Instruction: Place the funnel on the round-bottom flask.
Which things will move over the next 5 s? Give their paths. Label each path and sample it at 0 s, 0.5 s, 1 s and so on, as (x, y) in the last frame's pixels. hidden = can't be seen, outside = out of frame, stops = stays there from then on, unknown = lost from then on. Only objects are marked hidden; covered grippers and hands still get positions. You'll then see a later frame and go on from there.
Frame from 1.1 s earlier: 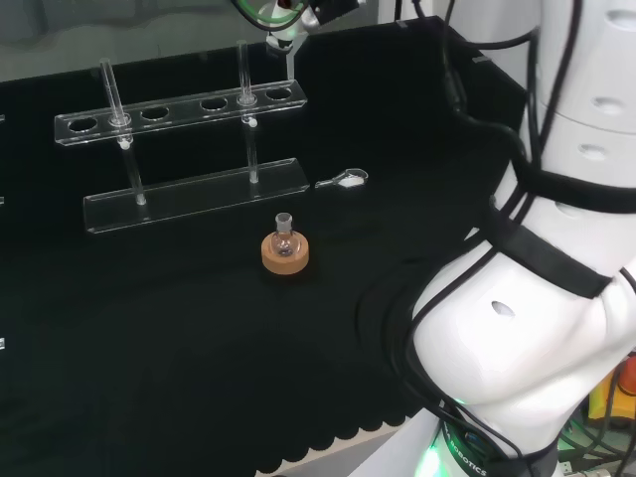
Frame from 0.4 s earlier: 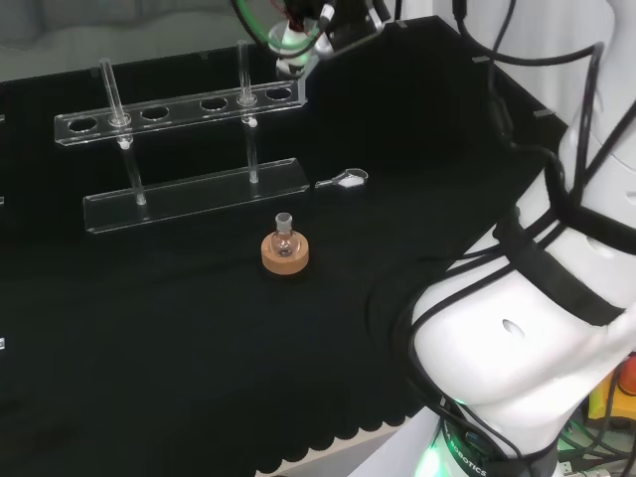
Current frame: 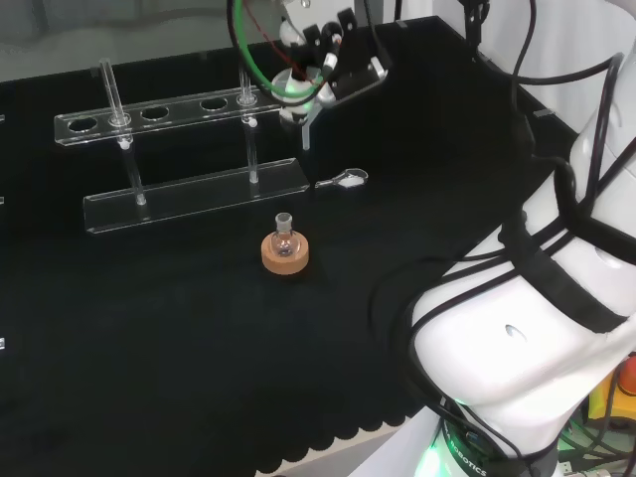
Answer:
translucent plastic funnel: (305, 115) (300, 142) (292, 164) (287, 174) (284, 183) (287, 190) (286, 192) (285, 195) (284, 197) stops
robot's hand: (306, 94) (301, 123) (292, 145) (287, 158) (283, 164) (286, 170) (285, 171) (284, 176) (282, 180) (282, 181) (283, 187)

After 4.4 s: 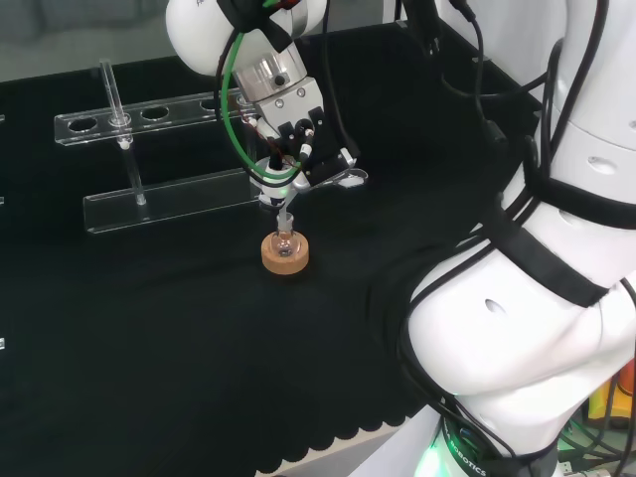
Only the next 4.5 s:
robot's hand: (282, 181) (283, 185) (283, 186) (283, 192) (284, 187) (280, 187) (280, 187) (281, 189) (279, 186) (264, 183)

